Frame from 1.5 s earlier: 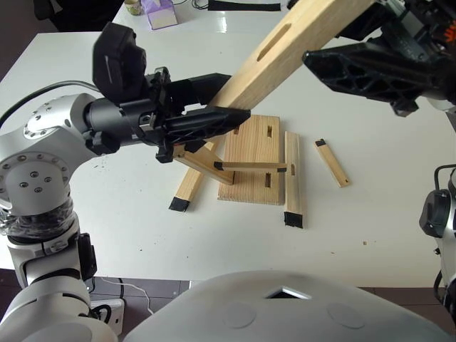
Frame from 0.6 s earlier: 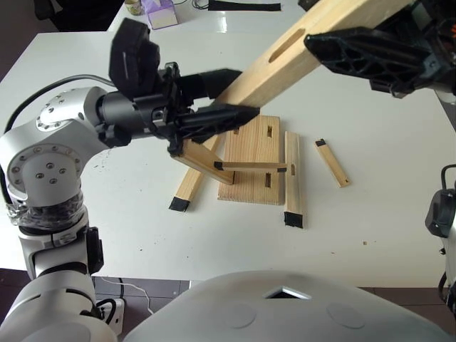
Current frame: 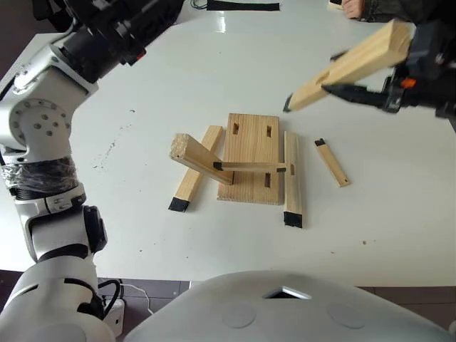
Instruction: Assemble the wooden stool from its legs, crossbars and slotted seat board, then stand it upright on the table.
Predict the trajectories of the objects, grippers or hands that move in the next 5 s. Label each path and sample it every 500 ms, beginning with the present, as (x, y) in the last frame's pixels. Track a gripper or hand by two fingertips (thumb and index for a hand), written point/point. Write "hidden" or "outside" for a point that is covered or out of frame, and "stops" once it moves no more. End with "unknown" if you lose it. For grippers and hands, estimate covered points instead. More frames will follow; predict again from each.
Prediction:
slotted wooden seat board: (251, 158) (249, 159) (247, 161) (246, 162) (249, 162) (248, 162) (244, 161) (242, 159) (242, 158) stops
wooden stool leg: (348, 66) (333, 98) (318, 130) (304, 162) (311, 170) (308, 166) (300, 160) (295, 156) (293, 155) (290, 154) (289, 153)
wooden stool leg: (202, 160) (197, 159) (193, 159) (189, 158) (201, 162) (198, 166) (198, 166) (197, 165) (195, 163) (192, 160) (191, 162)
short wooden crossbar: (250, 167) (246, 168) (242, 170) (238, 171) (250, 173) (248, 172) (247, 169) (245, 166) (244, 165) (241, 163) (240, 164)
left gripper: outside outside outside (189, 152)/(195, 175) (194, 150)/(199, 178) (209, 157)/(214, 186) (217, 157)/(221, 186) (217, 156)/(222, 185) (215, 156)/(220, 184) (213, 150)/(214, 178) (191, 173)/(193, 201)
right gripper: (331, 58)/(321, 87) (316, 90)/(309, 116) (302, 121)/(297, 146) (288, 152)/(284, 175) (295, 159)/(292, 185) (291, 158)/(290, 182) (282, 153)/(284, 176) (277, 149)/(279, 172) (275, 149)/(278, 171) (272, 148)/(275, 170) (271, 148)/(274, 170)

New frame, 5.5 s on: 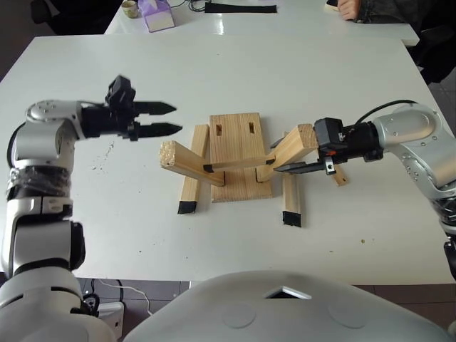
slotted wooden seat board: (239, 156) (236, 157) (234, 156) (233, 154) (232, 153) (234, 152) (231, 149) (236, 146) (242, 143) (244, 142) (257, 144)
wooden stool leg: (288, 152) (283, 150) (282, 150) (281, 150) (281, 149) (282, 144) (275, 134) (279, 132) (284, 131) (286, 134) (298, 128)
wooden stool leg: (191, 163) (186, 164) (185, 165) (184, 162) (183, 160) (187, 156) (185, 148) (190, 142) (197, 135) (199, 131) (206, 135)
short wooden crossbar: (239, 164) (234, 163) (234, 162) (233, 162) (232, 161) (235, 158) (231, 150) (235, 146) (240, 142) (242, 142) (251, 142)
left gripper: (177, 109)/(182, 128) (260, 125)/(253, 143) (263, 165)/(254, 182) (213, 96)/(211, 113) (176, 63)/(180, 82) (188, 156)/(194, 177) (193, 154)/(199, 175) (199, 151)/(205, 170) (206, 147)/(212, 163) (208, 143)/(213, 160) (213, 146)/(219, 165)
right gripper: (270, 147)/(273, 169) (265, 145)/(269, 167) (264, 145)/(267, 167) (263, 144)/(266, 166) (264, 143)/(267, 166) (265, 140)/(269, 161) (259, 131)/(263, 150) (263, 129)/(267, 148) (268, 128)/(271, 147) (271, 130)/(271, 150) (279, 136)/(273, 162)

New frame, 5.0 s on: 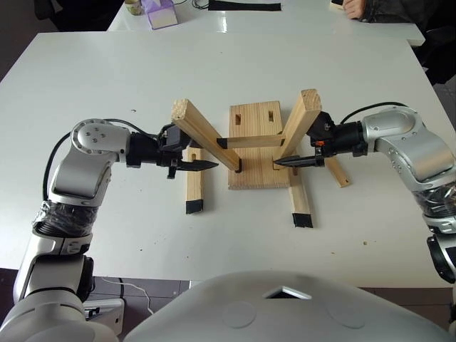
wooden stool leg: (298, 128) (297, 129) (296, 130) (293, 131) (292, 135) (295, 141) (305, 148) (303, 148) stops
wooden stool leg: (206, 135) (206, 135) (205, 136) (203, 140) (202, 141) (204, 141) (213, 143) (211, 143) stops
wooden stool leg: (195, 167) (195, 167) (196, 164) (199, 155) (196, 148) (191, 143) stops
wooden stool leg: (296, 179) (296, 179) (299, 177) (314, 170) (323, 168) (328, 170) (328, 170) stops
short wooden crossbar: (251, 142) (251, 142) (250, 143) (248, 145) (247, 148) (249, 150) (257, 153) (255, 153) stops
short wooden crossbar: (333, 163) (333, 163) (333, 163) (334, 162) (336, 161) (338, 161) (339, 161) (340, 160) (342, 158) stops
left gripper: (213, 146)/(219, 165) (209, 160)/(212, 178) (204, 170)/(206, 187) (200, 167)/(203, 182) (192, 161)/(196, 175) (187, 153)/(192, 166) (204, 148)/(208, 162) (214, 160)/(217, 174) (224, 171)/(226, 186) (233, 181)/(234, 196) (235, 183)/(236, 199)
right gripper: (279, 136)/(273, 162) (287, 148)/(284, 172) (299, 157)/(296, 179) (318, 153)/(315, 175) (332, 156)/(327, 178) (333, 158)/(327, 180) (305, 141)/(299, 161) (306, 120)/(298, 140) (307, 98)/(296, 118) (304, 80)/(292, 100) (284, 93)/(276, 114)

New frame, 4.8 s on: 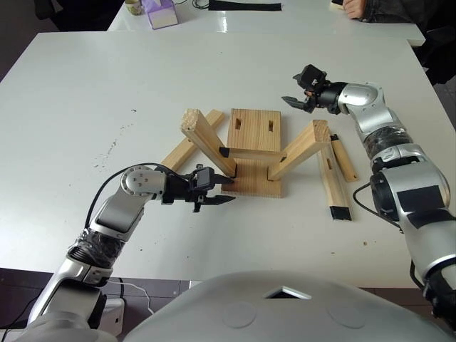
slotted wooden seat board: (254, 152) (254, 152) (261, 151) (264, 150) (268, 153) (268, 153) (255, 150) (254, 152) stops
wooden stool leg: (300, 149) (301, 148) (299, 151) (250, 150) (237, 150) (233, 143) (199, 106) (209, 95) (218, 84) stops
wooden stool leg: (208, 143) (209, 142) (212, 130) (212, 97) (217, 92) (224, 88) (245, 68) (266, 73) (288, 78) stops
short wooden crossbar: (252, 154) (253, 154) (254, 150) (233, 127) (229, 121) (230, 117) (224, 98) (238, 95) (252, 91) stops
left gripper: (234, 182)/(236, 198) (236, 185)/(237, 200) (229, 168)/(232, 185) (209, 130)/(215, 143) (203, 96)/(212, 110) (223, 175)/(227, 191) (229, 167)/(234, 182) (224, 159)/(229, 173) (218, 151)/(224, 165) (175, 125)/(186, 139) (163, 148)/(175, 159)
right gripper: (293, 77)/(281, 98) (271, 118)/(269, 139) (283, 116)/(282, 138) (281, 132)/(282, 154) (284, 121)/(281, 142) (304, 89)/(293, 109) (297, 115)/(293, 135) (292, 131)/(288, 152) (286, 148)/(283, 170) (374, 107)/(352, 124) (364, 160)/(343, 163)

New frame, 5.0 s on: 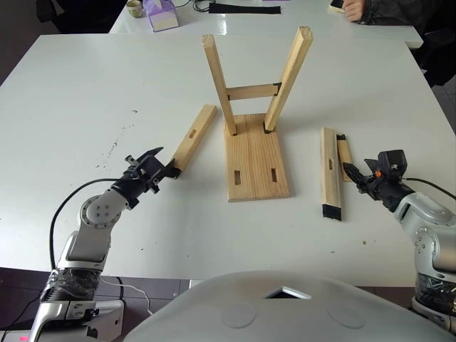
wooden stool leg: (191, 141) (177, 153) (180, 175) stops
short wooden crossbar: (345, 158) (346, 157) (346, 159) (346, 158) (358, 86) (291, 64) (249, 97) (242, 107) (238, 118) (218, 123) (149, 132)
left gripper: (163, 148)/(175, 159) (178, 163)/(189, 176) (189, 185)/(195, 200) (184, 172)/(190, 189) (200, 118)/(213, 137) (233, 81)/(241, 107) (249, 72)/(254, 101) (259, 88)/(262, 117) (258, 104)/(260, 123) (235, 108)/(238, 127) (166, 124)/(172, 138)
right gripper: (364, 160)/(343, 163) (364, 172)/(343, 174) (360, 170)/(338, 173) (354, 169)/(341, 170) (371, 102)/(355, 107) (323, 86)/(313, 103) (285, 111)/(280, 132) (279, 116)/(275, 138) (276, 124)/(273, 146) (289, 128)/(281, 155) (309, 133)/(301, 150)

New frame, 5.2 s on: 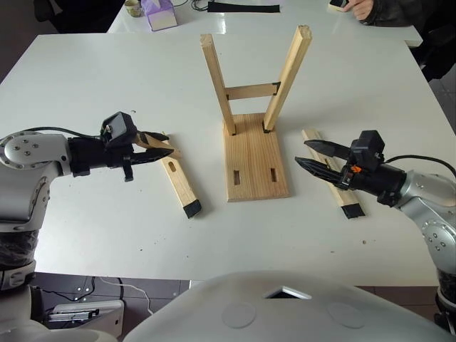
short wooden crossbar: (150, 141) (148, 148) (151, 152) (153, 155) (155, 157) (158, 158) (162, 159) (163, 157) (162, 154) stops
left gripper: (170, 138)/(175, 150) (160, 141)/(165, 153) (162, 146)/(166, 157) (165, 149)/(168, 160) (168, 151)/(171, 162) (171, 155)/(175, 165) (176, 156)/(179, 168) (181, 152)/(183, 167) (186, 147)/(187, 166) (178, 123)/(185, 145) (167, 76)/(180, 99)
right gripper: (304, 142)/(295, 157) (301, 150)/(292, 165) (299, 152)/(290, 167) (300, 155)/(290, 169) (300, 159)/(290, 173) (299, 163)/(289, 177) (298, 165)/(288, 179) (298, 163)/(289, 178) (299, 161)/(291, 177) (302, 157)/(296, 172) (304, 154)/(297, 170)
person's hand: (348, 3)/(342, 10) (349, 5)/(343, 14) (353, 2)/(349, 6) stops

